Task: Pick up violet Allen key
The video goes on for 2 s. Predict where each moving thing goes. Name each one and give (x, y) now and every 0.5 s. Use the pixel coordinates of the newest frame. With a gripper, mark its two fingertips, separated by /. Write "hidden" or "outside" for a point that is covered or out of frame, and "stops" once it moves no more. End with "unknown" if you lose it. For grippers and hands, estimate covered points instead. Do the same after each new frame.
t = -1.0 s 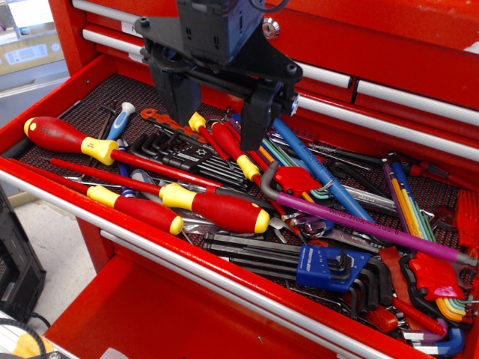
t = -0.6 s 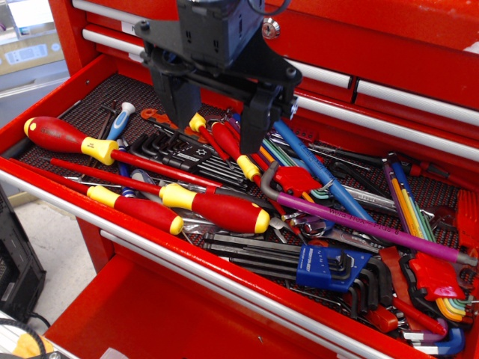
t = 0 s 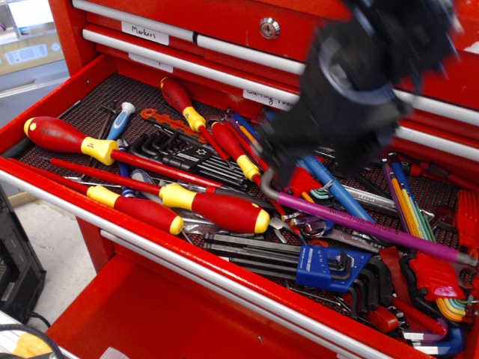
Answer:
black robot gripper: (283, 187)/(346, 175) (330, 218)/(376, 192) (343, 236)/(376, 200) (327, 247)/(354, 213) (324, 244)/(336, 227)

